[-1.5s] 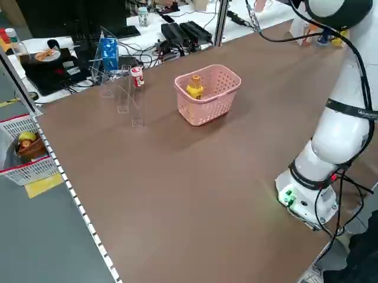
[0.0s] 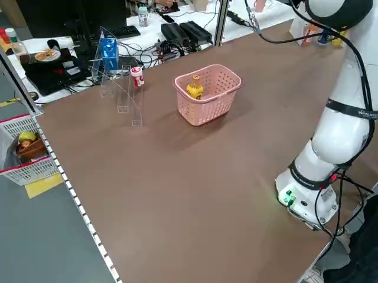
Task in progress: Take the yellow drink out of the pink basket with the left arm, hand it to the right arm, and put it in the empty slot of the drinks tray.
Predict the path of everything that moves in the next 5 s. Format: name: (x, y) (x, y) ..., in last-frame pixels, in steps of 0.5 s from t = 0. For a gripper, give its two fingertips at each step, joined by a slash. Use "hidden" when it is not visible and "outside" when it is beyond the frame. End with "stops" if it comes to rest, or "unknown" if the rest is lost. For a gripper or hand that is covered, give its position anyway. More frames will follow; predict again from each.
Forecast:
left gripper: outside outside outside (184, 31)/(203, 27) (185, 48)/(203, 42) (186, 52)/(203, 46) (187, 57)/(203, 51) (187, 63)/(202, 57) (185, 71)/(201, 64) (184, 76)/(200, 70) (186, 80)/(201, 73)

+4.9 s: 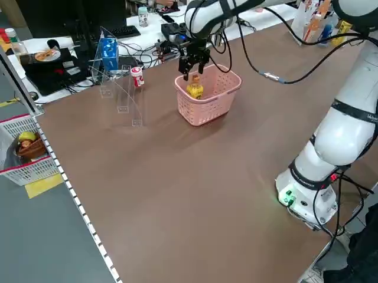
yellow drink bottle: (195, 97) (195, 97) (195, 97) (195, 97) (195, 97) (195, 96) (196, 96) (196, 96) (196, 81) (198, 58) (203, 42)
left gripper: (186, 80)/(201, 73) (188, 80)/(201, 73) (189, 80)/(202, 74) (191, 80)/(202, 74) (192, 80)/(201, 75) (193, 80)/(201, 76) (194, 80)/(200, 77) (194, 80)/(200, 76) (195, 63)/(202, 59) (198, 35)/(204, 32) outside

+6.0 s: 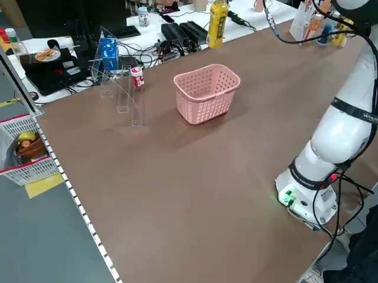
yellow drink bottle: (217, 22) (229, 22) (242, 22) (249, 26) (256, 31) (262, 37) (269, 42) (268, 50) (267, 55) (266, 58) (266, 58)
left gripper: outside outside outside outside outside (265, 16)/(271, 14) (273, 23)/(278, 22) (272, 32)/(277, 32) (271, 37)/(277, 36) (271, 41)/(276, 40) (271, 41)/(276, 41)

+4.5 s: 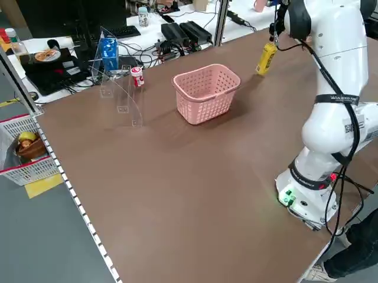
left gripper: (271, 41)/(276, 40) (271, 41)/(276, 41) (270, 39)/(277, 38) (268, 35)/(278, 33) (267, 31)/(279, 29) outside outside outside outside outside outside
right gripper: outside outside outside outside outside outside outside (281, 12)/(292, 12) (276, 24)/(286, 24) (269, 38)/(278, 38) (265, 41)/(276, 41)

